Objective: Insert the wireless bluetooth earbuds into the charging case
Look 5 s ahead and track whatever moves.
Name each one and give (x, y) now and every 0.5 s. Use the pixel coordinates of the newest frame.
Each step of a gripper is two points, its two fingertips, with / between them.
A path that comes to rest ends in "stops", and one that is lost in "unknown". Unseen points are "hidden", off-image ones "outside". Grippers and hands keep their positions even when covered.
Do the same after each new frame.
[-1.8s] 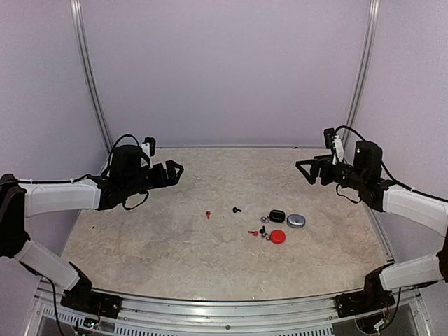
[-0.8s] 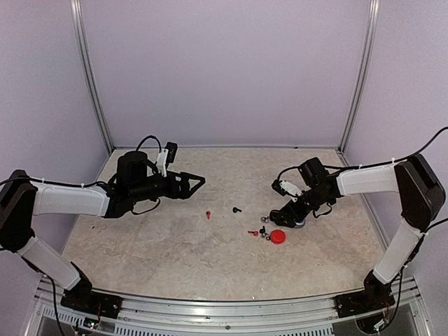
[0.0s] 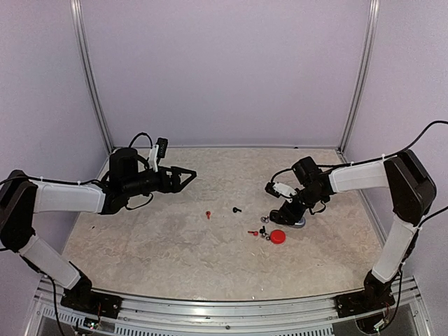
black charging case: (277, 216) (272, 215) hidden hidden hidden hidden (214, 213) (216, 222) stops
robot's left gripper: (180, 173)/(195, 174) (179, 174)/(194, 175) (190, 186)/(202, 188) (208, 201)/(215, 204) (221, 207)/(225, 208) (224, 209)/(226, 211) (213, 213)/(215, 218) (217, 222)/(218, 230) (219, 227)/(220, 235) (219, 228)/(220, 236) (219, 222)/(221, 236)
robot's right gripper: (276, 222)/(284, 210) (272, 223)/(277, 214) (244, 208)/(247, 194) (225, 211)/(228, 194) (221, 213)/(224, 196) (222, 217)/(226, 196) (229, 219)/(232, 195) (229, 230)/(228, 214) (223, 232)/(222, 218) (222, 233)/(222, 223) (222, 229)/(222, 221)

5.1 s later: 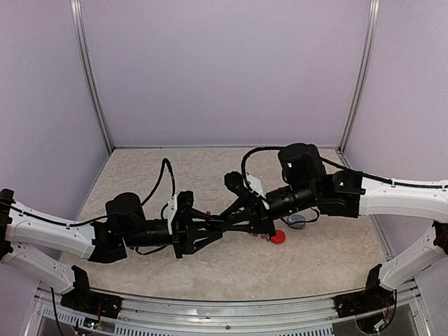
black charging case: (216, 223) (216, 221) (217, 219) (216, 218) (214, 218) (212, 216) (205, 211) (200, 209) (197, 208) stops
robot's left gripper: (219, 221)/(222, 235) (220, 222)/(221, 230) (219, 222)/(220, 230) (218, 223)/(219, 231) (215, 223)/(217, 231) (215, 223)/(217, 231) (210, 218)/(211, 225) (201, 215)/(203, 221) stops
robot's right gripper: (223, 227)/(222, 219) (222, 225)/(222, 217) (222, 223)/(222, 209) (226, 206)/(228, 193) (227, 216)/(226, 195) (223, 210)/(225, 196) (238, 189)/(242, 174) (232, 197)/(240, 188) (231, 204)/(238, 197) (233, 210)/(238, 204) (235, 212)/(238, 208)

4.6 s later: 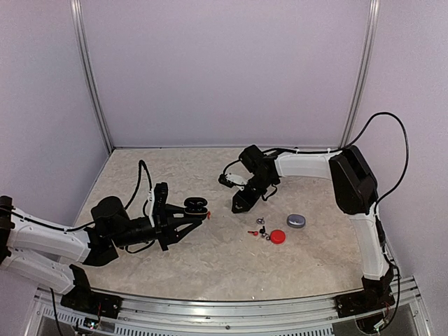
black charging case: (196, 207) (193, 209) (189, 210) (186, 211) (182, 210) (181, 211) (181, 212) (180, 208) (180, 207) (183, 200) (188, 197)
robot's left gripper: (198, 213)/(200, 220) (198, 213)/(200, 219) (192, 211)/(194, 218) (189, 217)/(191, 223) (185, 215)/(187, 222) (185, 216)/(187, 223) (185, 217)/(186, 224) (183, 213)/(185, 219) (183, 212)/(186, 219) (186, 203)/(190, 211) (192, 201)/(195, 209)
robot's right gripper: (234, 212)/(239, 206) (234, 215)/(237, 212) (233, 248)/(236, 243) (246, 271)/(250, 264) (243, 269)/(247, 262) (245, 270)/(249, 263) (245, 269)/(248, 264) (240, 246)/(242, 242) (231, 203)/(234, 198) (222, 198)/(223, 191) (206, 197)/(207, 190)

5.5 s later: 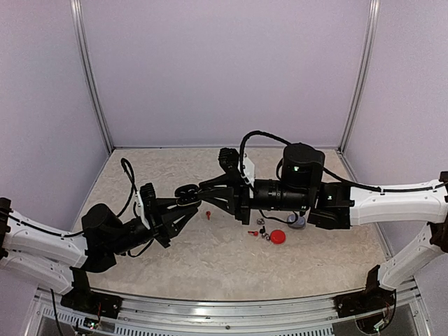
black charging case: (188, 196) (187, 195) (186, 195) (183, 195) (183, 197) (183, 199) (182, 199) (183, 201) (184, 205) stops
robot's left gripper: (192, 200)/(196, 208) (191, 199)/(195, 207) (190, 199)/(194, 206) (188, 199)/(192, 206) (186, 202)/(191, 209) (185, 202)/(190, 210) (185, 202)/(189, 209) (186, 206)/(190, 214) (188, 209)/(191, 217) stops
robot's right gripper: (198, 195)/(200, 188) (194, 194)/(196, 187) (193, 191)/(195, 185) (191, 190)/(194, 185) (191, 193)/(194, 188) (194, 194)/(196, 189) (192, 195)/(194, 189) (191, 199)/(193, 193) (192, 203)/(193, 197) (198, 205)/(199, 199) (196, 206)/(197, 200)

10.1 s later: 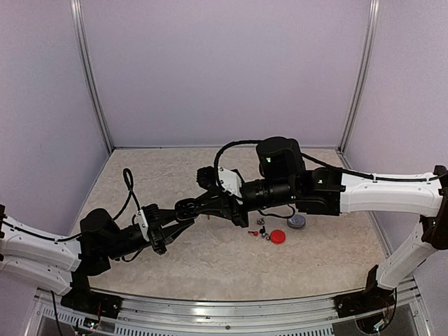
robot's left gripper: (189, 212)/(193, 220) (188, 210)/(192, 218) (188, 210)/(192, 219) (187, 210)/(190, 220) (188, 216)/(191, 226) (191, 216)/(194, 226) (191, 214)/(194, 224) (191, 214)/(194, 223) (188, 210)/(191, 219) (186, 205)/(190, 213) (186, 203)/(190, 211)
robot's right gripper: (198, 209)/(198, 202) (197, 206)/(198, 200) (199, 207)/(199, 200) (204, 206)/(204, 199) (205, 222)/(205, 213) (200, 218)/(200, 210) (199, 216)/(199, 208) (199, 216)/(199, 208) (195, 209)/(196, 202) (192, 201)/(194, 195) (192, 198)/(195, 193)

